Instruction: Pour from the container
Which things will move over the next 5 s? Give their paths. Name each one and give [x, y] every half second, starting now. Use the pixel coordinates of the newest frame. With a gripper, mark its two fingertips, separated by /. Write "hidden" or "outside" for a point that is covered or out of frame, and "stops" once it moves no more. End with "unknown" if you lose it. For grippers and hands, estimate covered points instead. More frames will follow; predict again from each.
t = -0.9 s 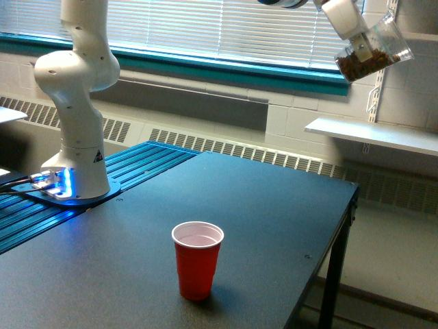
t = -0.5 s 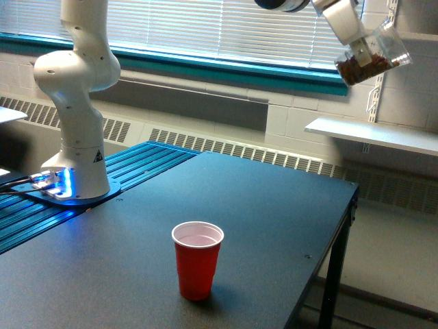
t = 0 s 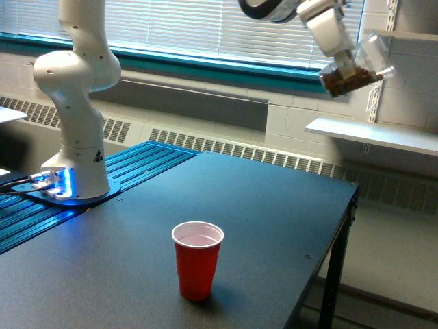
clear plastic cup: [357, 66] [317, 77] [268, 100] [230, 122] [201, 142] [181, 160] [169, 173] [165, 181] [167, 185] [170, 187] [171, 189]
brown nuts: [348, 81] [307, 95] [257, 117] [218, 135] [189, 152] [169, 168] [158, 179] [155, 185] [161, 190] [167, 195] [171, 200]
gripper: [352, 76]/[352, 76] [314, 88]/[315, 88] [265, 111]/[267, 111] [223, 132]/[225, 132] [198, 148]/[201, 147] [175, 166]/[178, 165] [163, 176]/[165, 176] [157, 184]/[160, 184] [161, 185]/[164, 185] [164, 188]/[167, 188] [166, 187]/[169, 188]

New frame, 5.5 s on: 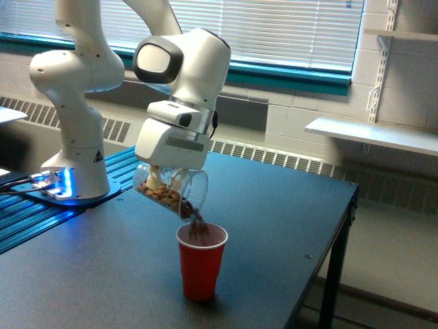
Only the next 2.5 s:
brown nuts: [175, 205] [186, 229] [196, 254] hidden hidden hidden

